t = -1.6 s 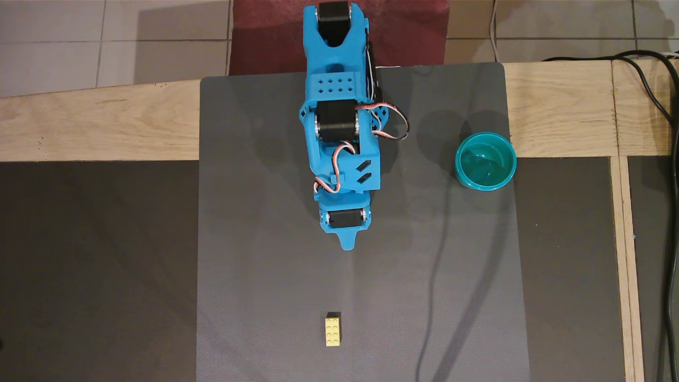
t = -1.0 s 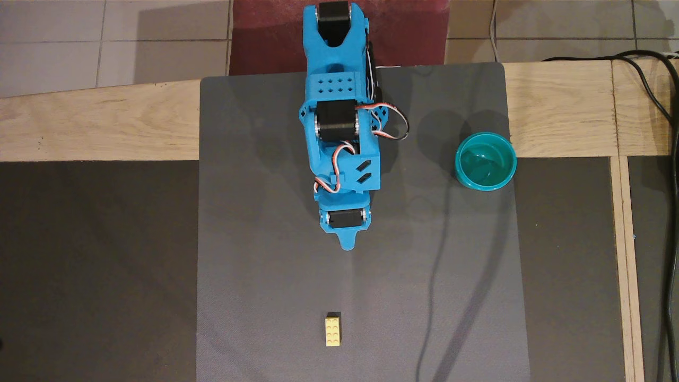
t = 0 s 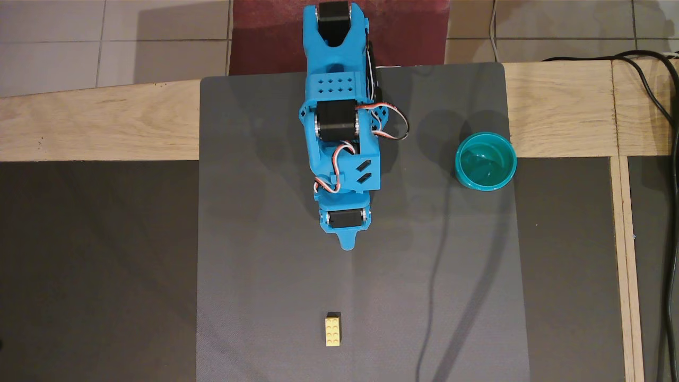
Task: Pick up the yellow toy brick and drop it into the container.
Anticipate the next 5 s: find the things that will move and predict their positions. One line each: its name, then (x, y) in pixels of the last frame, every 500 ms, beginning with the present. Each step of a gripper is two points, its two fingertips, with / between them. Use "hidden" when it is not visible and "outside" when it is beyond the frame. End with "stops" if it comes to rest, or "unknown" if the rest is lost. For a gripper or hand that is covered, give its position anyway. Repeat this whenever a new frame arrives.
blue robot gripper: (347, 248)/(347, 243) (347, 254)/(346, 248) (356, 313)/(353, 310) (342, 339)/(336, 337) (336, 330)/(323, 329) (359, 324)/(322, 321) (365, 330)/(316, 328) (358, 339)/(308, 338) (354, 343)/(312, 342) (337, 347)/(314, 345) (334, 341)/(305, 336)

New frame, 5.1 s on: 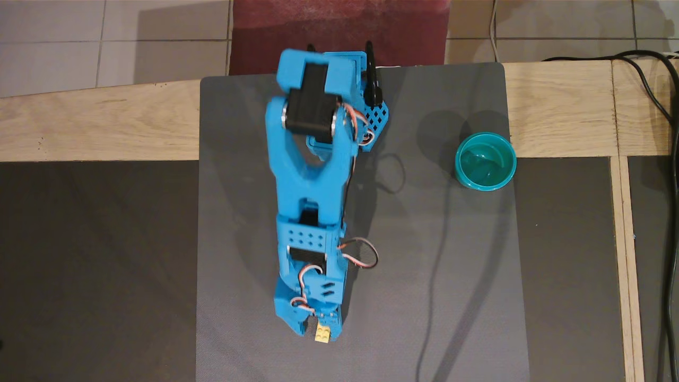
yellow toy brick: (324, 328) (337, 341) (351, 354) (384, 328) (446, 245) (508, 161) (500, 162) (492, 164) (484, 168) (479, 167) (475, 166)
blue robot gripper: (333, 340)/(303, 334) (349, 351)/(322, 343) (364, 362)/(341, 352) (398, 334)/(377, 324) (459, 247)/(438, 241) (521, 160)/(499, 158) (512, 160)/(490, 158) (503, 161)/(482, 158) (497, 166)/(475, 163) (502, 163)/(473, 158) (497, 175)/(467, 170)

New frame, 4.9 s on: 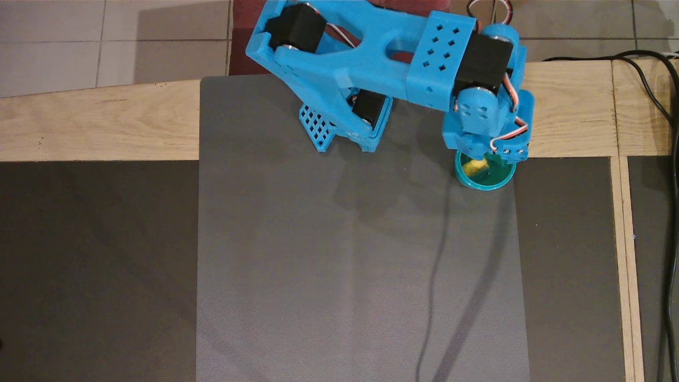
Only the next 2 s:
blue robot gripper: (506, 160)/(472, 155) (461, 235)/(448, 231) (424, 267)/(420, 262) (391, 269)/(389, 263) (359, 271)/(358, 264)

